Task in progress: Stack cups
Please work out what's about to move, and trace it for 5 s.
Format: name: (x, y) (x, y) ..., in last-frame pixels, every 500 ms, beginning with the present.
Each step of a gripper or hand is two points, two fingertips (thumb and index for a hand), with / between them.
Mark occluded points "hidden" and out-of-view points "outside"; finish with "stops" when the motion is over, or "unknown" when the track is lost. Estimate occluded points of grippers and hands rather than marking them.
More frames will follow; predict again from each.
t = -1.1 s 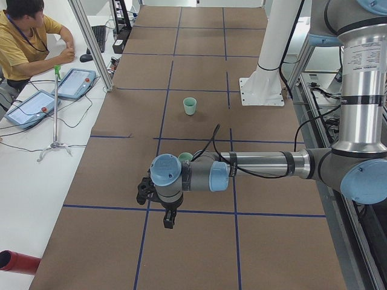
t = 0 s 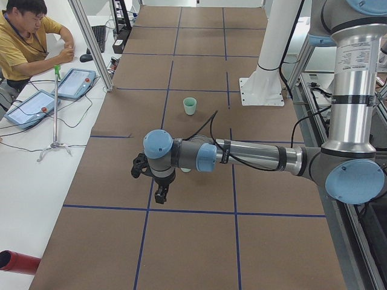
light green cup: (186, 163) (186, 163) (186, 162) (184, 156) (182, 150) (181, 137) (182, 114) (184, 96) (187, 95) (188, 100) (189, 104)
black robot gripper: (160, 204)/(160, 199) (171, 188)/(172, 182) (181, 174)/(182, 167) (181, 165)/(182, 159) (181, 157)/(182, 152) (182, 142)/(183, 137) (184, 117)/(187, 112) (187, 97)/(191, 93) (190, 96)/(193, 92) (191, 98)/(194, 93) (192, 100)/(194, 96)
human hand on the left: (71, 50)/(74, 54) (71, 50)/(74, 54) (71, 50)/(74, 54) (71, 50)/(74, 54) (71, 50)/(74, 54) (71, 50)/(74, 54) (71, 50)/(74, 54) (71, 50)/(74, 54) (68, 48)/(71, 51) (51, 32)/(55, 32) (36, 20)/(38, 17)

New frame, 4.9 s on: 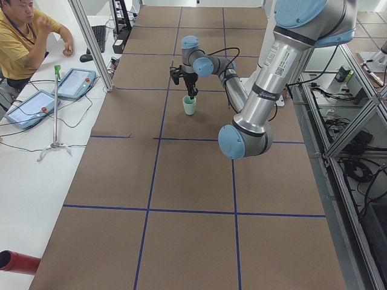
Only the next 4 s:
black robot gripper: (192, 99)/(195, 95) (192, 104)/(194, 99) (184, 127)/(183, 123) (177, 164)/(175, 160) (184, 203)/(183, 200) (187, 228)/(188, 224) (187, 228)/(188, 224) (187, 227)/(187, 223) (186, 225)/(187, 221)
human hand on the left: (39, 20)/(43, 18) (25, 20)/(25, 14) (21, 20)/(19, 13) (20, 20)/(18, 13) (16, 20)/(15, 13) (17, 20)/(15, 13) (19, 20)/(17, 14) (17, 21)/(13, 15) (14, 23)/(9, 16)

